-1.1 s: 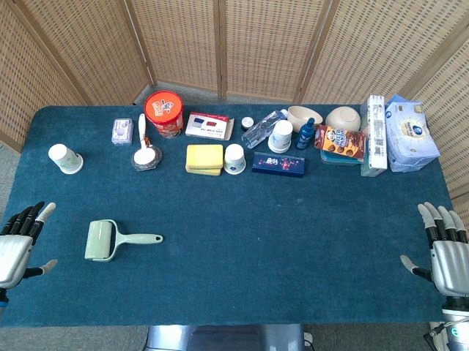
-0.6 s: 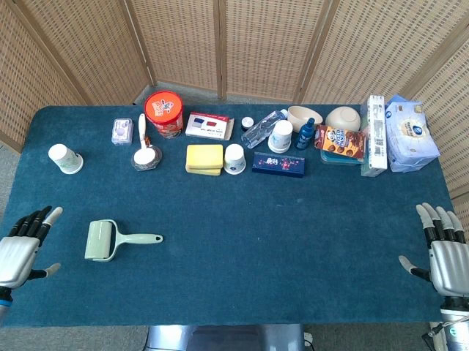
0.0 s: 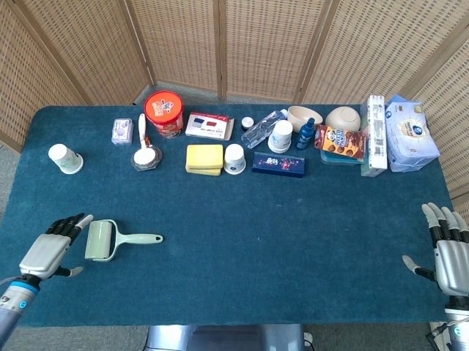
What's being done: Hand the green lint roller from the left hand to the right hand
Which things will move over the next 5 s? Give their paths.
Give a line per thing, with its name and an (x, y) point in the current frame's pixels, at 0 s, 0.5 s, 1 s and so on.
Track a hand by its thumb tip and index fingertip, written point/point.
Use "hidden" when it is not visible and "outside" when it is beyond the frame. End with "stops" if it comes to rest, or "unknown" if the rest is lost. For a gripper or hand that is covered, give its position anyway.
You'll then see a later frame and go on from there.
green lint roller: (119, 240) (119, 240) (119, 238) (122, 236) (131, 233) (162, 230) (211, 232) (245, 235) (258, 234) (264, 235) (267, 235)
left robot hand: (82, 268)/(92, 216) (94, 265)/(103, 214) (98, 261)/(107, 210) (101, 259)/(109, 212) (107, 255)/(118, 208) (138, 250)/(154, 203) (185, 251)/(205, 205) (218, 253)/(239, 206) (233, 253)/(252, 207) (238, 254)/(257, 209) (242, 254)/(261, 208)
right robot hand: (404, 257)/(424, 205) (403, 257)/(422, 205) (405, 257)/(425, 205) (404, 257)/(424, 205) (395, 259)/(411, 208) (365, 264)/(372, 210) (338, 261)/(340, 207) (320, 263)/(320, 208) (308, 264)/(309, 210) (299, 262)/(301, 208) (290, 262)/(291, 208)

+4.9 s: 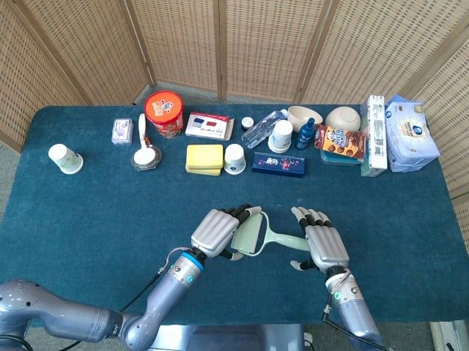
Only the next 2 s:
left robot hand: (243, 254)/(261, 208) (242, 255)/(260, 209) (241, 256)/(259, 208) (231, 251)/(248, 198) (207, 238)/(222, 183)
right robot hand: (291, 262)/(292, 208) (288, 255)/(288, 216) (290, 247)/(287, 231) (293, 247)/(290, 232) (298, 247)/(294, 230)

